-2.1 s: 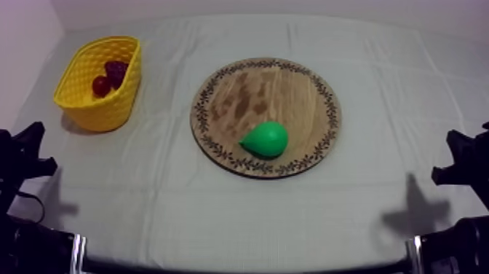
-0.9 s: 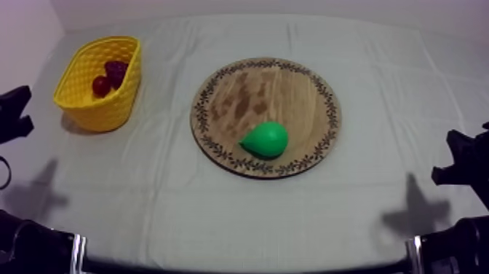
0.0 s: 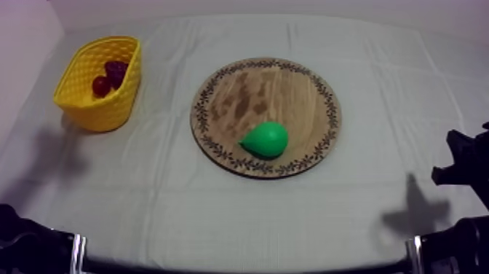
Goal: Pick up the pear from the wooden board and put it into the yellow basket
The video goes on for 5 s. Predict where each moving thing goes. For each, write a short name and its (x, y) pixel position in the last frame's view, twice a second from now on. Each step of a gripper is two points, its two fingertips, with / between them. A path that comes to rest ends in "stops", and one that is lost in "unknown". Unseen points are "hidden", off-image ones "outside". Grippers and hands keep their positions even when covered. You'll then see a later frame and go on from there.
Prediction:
green pear: (266, 139) (266, 139) (266, 139) (266, 139) (266, 139) (266, 139) (266, 139) (266, 139) (266, 139) (262, 128) (234, 102)
robot's left gripper: outside outside (225, 27)/(225, 28) (249, 79)/(250, 81) (228, 69)/(250, 112) (224, 92)/(245, 143) (235, 107)/(254, 156) (254, 118)/(269, 162) (257, 123)/(270, 160) (255, 122)/(266, 150) (234, 89)/(249, 115)

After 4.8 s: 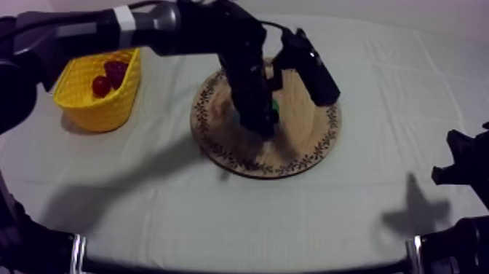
green pear: (258, 113) (200, 86) (140, 39) (104, 43) (102, 60) (107, 78) (110, 92) (105, 93) stops
robot's left gripper: (248, 102)/(261, 130) (195, 77)/(212, 102) (132, 36)/(152, 54) (93, 39)/(115, 48) (86, 70)/(110, 70) (82, 73)/(110, 72) (78, 58)/(112, 58) (74, 33)/(75, 33) (39, 71)/(40, 71) (34, 106)/(34, 106) (37, 118)/(37, 118)

